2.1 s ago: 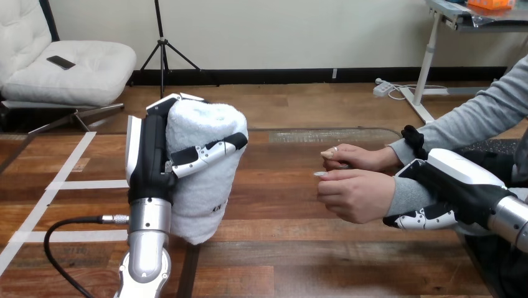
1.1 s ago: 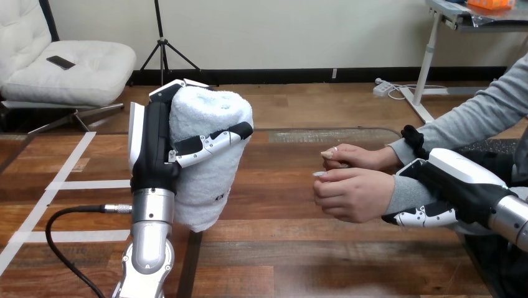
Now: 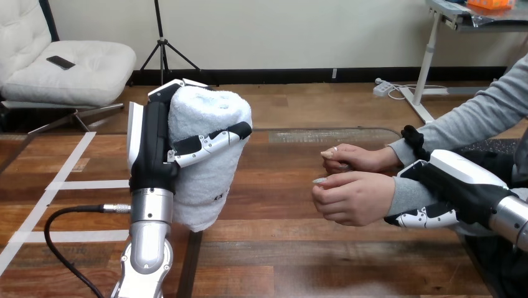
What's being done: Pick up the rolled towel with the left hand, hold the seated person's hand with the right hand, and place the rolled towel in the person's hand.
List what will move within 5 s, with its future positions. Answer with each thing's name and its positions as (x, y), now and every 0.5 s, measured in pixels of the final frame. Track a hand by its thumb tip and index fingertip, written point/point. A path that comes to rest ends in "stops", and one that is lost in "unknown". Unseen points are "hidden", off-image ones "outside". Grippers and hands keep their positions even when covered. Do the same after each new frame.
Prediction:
right robot hand: (385, 219)/(395, 184) (387, 219)/(396, 184) (389, 220)/(396, 184) (391, 225)/(394, 177) (391, 222)/(391, 172) stops
human hand on the left: (313, 181)/(314, 197) (313, 183)/(313, 198) (313, 184)/(311, 198) (314, 180)/(313, 195) (315, 168)/(314, 181) stops

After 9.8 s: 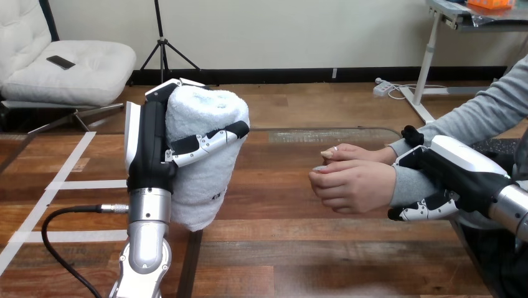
rolled white towel: (204, 157) (204, 157) (204, 157) (204, 157) (204, 157) (204, 157) (205, 156) (214, 158) (233, 165) (246, 169) (258, 170)
left robot hand: (248, 127)/(225, 98) (248, 127)/(225, 98) (248, 127)/(225, 98) (248, 127)/(225, 98) (248, 127)/(225, 98) (248, 127)/(226, 98) (249, 126)/(227, 97) (255, 123)/(233, 99) (272, 128)/(251, 105) (285, 130)/(264, 109) (297, 130)/(276, 110)
human hand on the left: (313, 169)/(311, 182) (313, 169)/(311, 182) (313, 169)/(311, 182) (312, 170)/(310, 183) (312, 171)/(307, 184) (311, 171)/(296, 187) (309, 165)/(292, 193) (314, 149)/(295, 192) (315, 146)/(292, 191) stops

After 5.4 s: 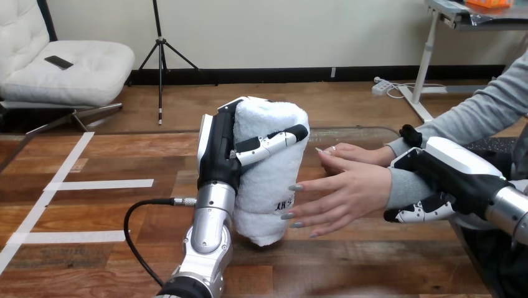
rolled white towel: (267, 170) (265, 171) (266, 171) (265, 171) (264, 168) (264, 163) (266, 157) (266, 157) (265, 156) stops
left robot hand: (306, 129)/(285, 109) (303, 131)/(282, 111) (303, 131)/(282, 111) (303, 130)/(281, 110) (301, 128)/(280, 108) (302, 122)/(281, 101) (305, 116)/(284, 94) (305, 116)/(284, 94) (304, 115)/(282, 93) (300, 113)/(279, 92) (298, 112)/(277, 92)
right robot hand: (384, 216)/(389, 173) (383, 216)/(388, 174) (382, 216)/(386, 174) (380, 216)/(384, 175) (375, 216)/(379, 175) (367, 215)/(370, 173) (358, 210)/(361, 169) (351, 206)/(354, 165) (345, 202)/(348, 161) (341, 198)/(343, 156) (340, 197)/(342, 156)
human hand on the left: (315, 148)/(289, 188) (315, 150)/(287, 188) (313, 152)/(286, 190) (310, 154)/(284, 192) (305, 154)/(279, 192) (299, 153)/(269, 189) (294, 151)/(257, 184) (290, 147)/(248, 175) (287, 146)/(244, 170) (285, 145)/(241, 166) (284, 145)/(240, 166)

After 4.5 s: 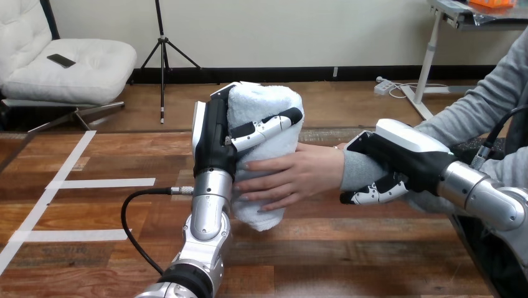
rolled white towel: (262, 156) (261, 155) (260, 155) (259, 155) (259, 155) (260, 155) (260, 155) (263, 156) (269, 157) (275, 156) (280, 151)
left robot hand: (300, 113)/(279, 92) (298, 112)/(277, 92) (296, 112)/(275, 92) (295, 111)/(273, 92) (295, 111)/(273, 92) (295, 111)/(274, 92) (295, 111)/(274, 92) (297, 113)/(275, 91) (304, 107)/(273, 79) (296, 89)/(259, 66) (281, 70)/(256, 55)
human hand on the left: (285, 145)/(241, 166) (284, 145)/(240, 166) (284, 145)/(239, 166) (283, 145)/(238, 166) (283, 145)/(238, 166) (283, 145)/(238, 166) (284, 145)/(239, 166) (286, 145)/(243, 166) (290, 146)/(247, 165) (295, 144)/(252, 162) (301, 140)/(257, 157)

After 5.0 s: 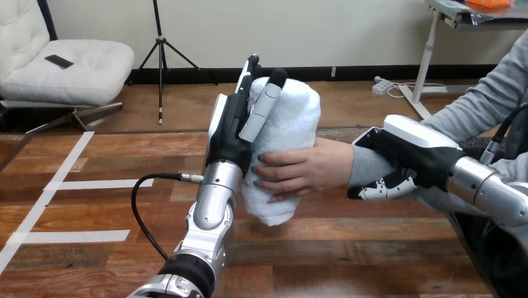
rolled white towel: (280, 151) (280, 148) (282, 143) (282, 141) (284, 141) (287, 154) (292, 165) (295, 166) (293, 162) (292, 167) (292, 172)
left robot hand: (281, 70)/(256, 55) (281, 68)/(256, 52) (278, 64)/(257, 49) (274, 58)/(261, 43) (271, 56)/(265, 36) (261, 75)/(263, 45) (234, 107)/(239, 72) (191, 136)/(199, 99) (147, 157)/(157, 118) (132, 174)/(140, 133) (136, 186)/(144, 147)
right robot hand: (347, 193)/(351, 151) (344, 186)/(351, 147) (337, 173)/(347, 140) (335, 165)/(342, 136) (335, 158)/(333, 130) (337, 152)/(327, 124) (342, 154)/(327, 123) (351, 156)/(327, 123) (370, 153)/(324, 119) (388, 153)/(325, 113) (390, 159)/(331, 111)
human hand on the left: (301, 140)/(257, 157) (302, 137)/(260, 152) (303, 131)/(261, 147) (304, 129)/(262, 146) (306, 131)/(264, 151) (310, 143)/(268, 165) (315, 152)/(273, 177) (319, 153)/(276, 184) (319, 152)/(276, 190) (319, 154)/(276, 195) (320, 158)/(278, 194)

